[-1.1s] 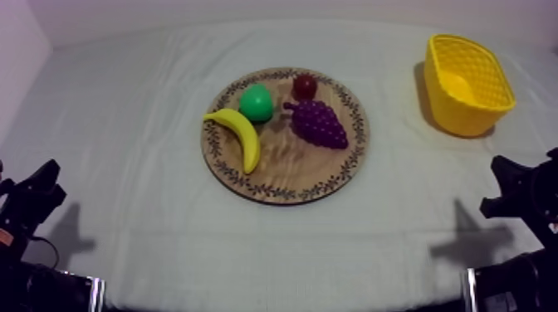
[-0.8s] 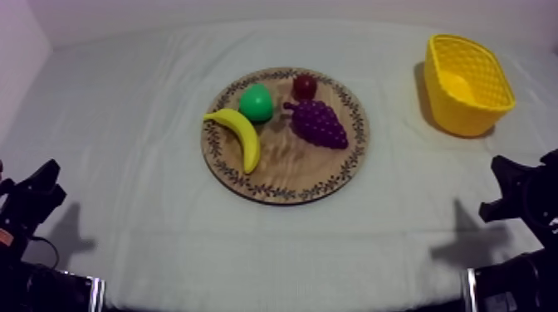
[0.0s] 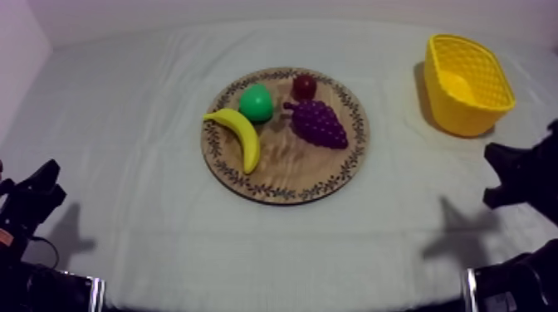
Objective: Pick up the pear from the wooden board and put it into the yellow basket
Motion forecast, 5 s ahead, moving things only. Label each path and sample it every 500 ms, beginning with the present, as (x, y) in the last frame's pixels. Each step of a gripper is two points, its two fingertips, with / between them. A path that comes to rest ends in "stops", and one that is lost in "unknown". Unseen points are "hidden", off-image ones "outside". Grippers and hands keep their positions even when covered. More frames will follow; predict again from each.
green pear: (256, 103) (256, 103) (256, 103) (256, 103) (256, 103) (256, 103) (256, 103) (281, 81) (323, 44) (365, 7) (449, 9)
right gripper: (487, 147)/(491, 143) (457, 28)/(460, 24) outside (236, 31)/(274, 31) (236, 58)/(279, 58) (237, 86)/(280, 85) (238, 100)/(277, 100) outside outside outside outside

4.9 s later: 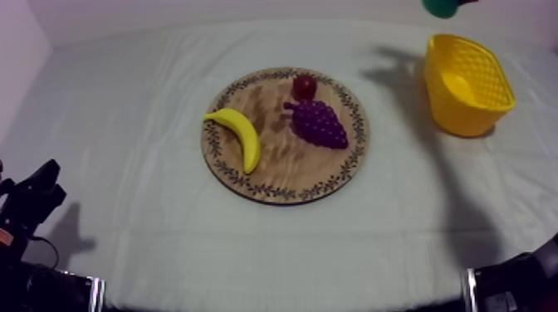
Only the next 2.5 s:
green pear: (441, 2) (479, 37) (455, 88) (453, 87) stops
right gripper: outside (463, 32)/(493, 43) (455, 64)/(492, 75) (474, 63)/(498, 68) (493, 62)/(505, 62) (505, 61)/(509, 58)

